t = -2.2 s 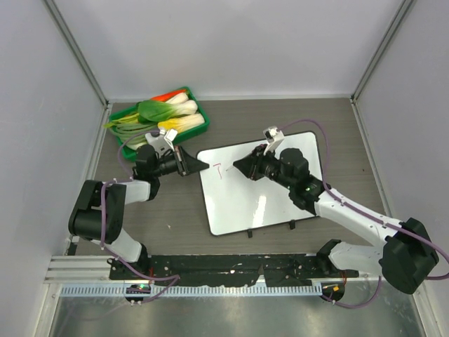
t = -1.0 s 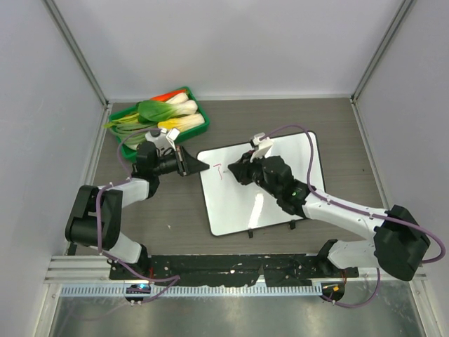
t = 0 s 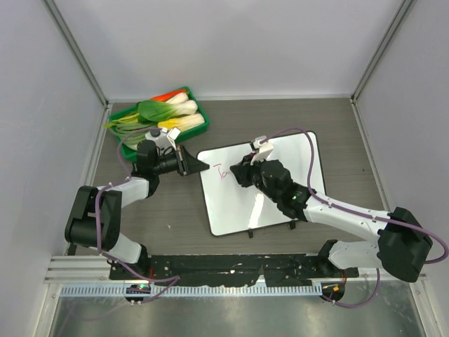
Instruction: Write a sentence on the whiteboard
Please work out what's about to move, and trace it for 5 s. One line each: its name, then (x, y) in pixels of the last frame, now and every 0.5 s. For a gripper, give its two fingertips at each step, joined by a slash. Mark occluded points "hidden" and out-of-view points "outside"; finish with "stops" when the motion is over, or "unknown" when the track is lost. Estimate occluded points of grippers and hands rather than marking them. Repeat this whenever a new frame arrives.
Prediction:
magenta marker: (241, 162) (242, 161) (244, 161) (244, 161) (242, 163) (244, 162) (245, 157) (242, 152) (243, 152) (246, 154) (246, 156)
robot's right gripper: (232, 167)/(235, 166) (232, 166)/(235, 165) (236, 165)/(239, 165) (236, 165)/(238, 165) (234, 169)/(237, 168) (237, 169)/(240, 168) (240, 164)/(242, 163) (233, 155)/(236, 155) (237, 157)/(240, 156) (238, 157)/(241, 157) (238, 160)/(241, 160)

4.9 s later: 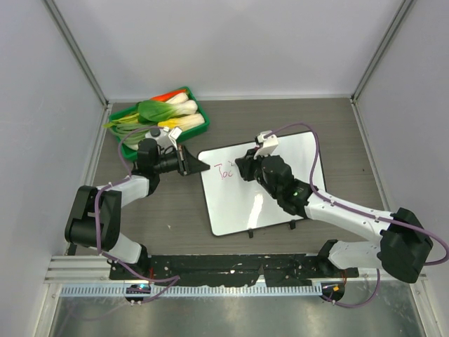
robot's right gripper: (238, 160)/(241, 159) (238, 165)/(241, 164) (240, 168)/(242, 168) (239, 166)/(242, 165) (242, 161)/(245, 160) (242, 162)/(245, 161) (240, 165)/(243, 165) (242, 168)/(245, 167) (244, 164)/(247, 163) stops

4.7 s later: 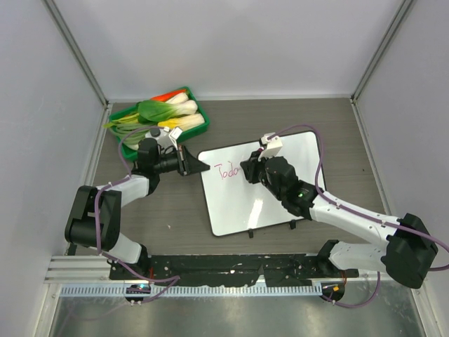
magenta marker: (250, 158) (251, 160) (254, 159) (253, 157) (253, 157) (256, 156) (258, 155) (260, 155) (259, 157) (259, 160) (258, 164)
robot's right gripper: (243, 163)/(246, 162) (244, 166)/(246, 166) (246, 168)/(249, 167) (245, 160)/(248, 160) (246, 163)/(249, 162) (249, 165)/(252, 165) (253, 159)/(256, 158) (251, 159)/(254, 158) (251, 161)/(254, 161) (251, 164)/(254, 163) (250, 168)/(253, 168)

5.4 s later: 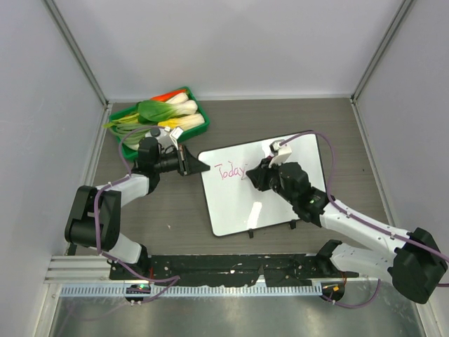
magenta marker: (257, 167) (256, 168) (267, 154) (269, 152) (268, 153) (267, 154) (270, 158) (268, 159) (278, 152) (289, 150) (291, 151)
robot's right gripper: (248, 172)/(251, 171) (247, 173)/(250, 173) (257, 158)/(260, 158) (259, 156)/(262, 156) (259, 156)/(262, 156) (258, 159)/(260, 158) (261, 162)/(264, 162) (257, 164)/(260, 163) (265, 155)/(268, 155) (278, 152)/(280, 152) (281, 153)/(283, 152)

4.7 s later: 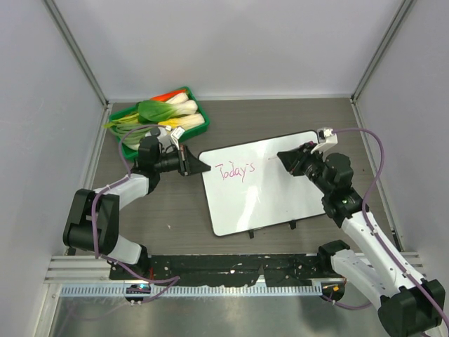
magenta marker: (290, 151) (292, 150) (282, 155) (277, 150) (276, 145) (275, 145) (274, 148) (275, 154) (275, 159) (274, 158) (275, 153)
robot's right gripper: (279, 153)/(282, 153) (281, 153)/(283, 153) (279, 155)/(281, 155) (269, 152)/(272, 152) (268, 149)/(271, 149) (268, 149)/(271, 149) (266, 151)/(269, 151) (267, 156)/(270, 156) (268, 167)/(271, 166) (265, 162)/(268, 161) (265, 158)/(268, 158)

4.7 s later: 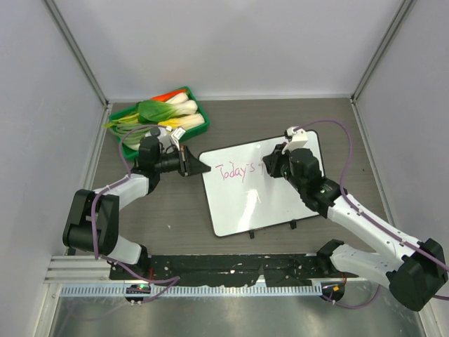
magenta marker: (274, 154) (276, 152) (277, 151) (278, 150) (279, 152) (280, 154) (280, 152) (280, 152) (282, 152) (283, 148) (284, 144)
robot's right gripper: (265, 158)/(268, 158) (268, 157)/(271, 157) (271, 155)/(274, 155) (271, 153)/(274, 153) (272, 156)/(275, 156) (273, 160)/(276, 160) (274, 155)/(277, 155) (273, 155)/(276, 155) (274, 159)/(278, 159) (276, 151)/(279, 151) (278, 148)/(281, 148)

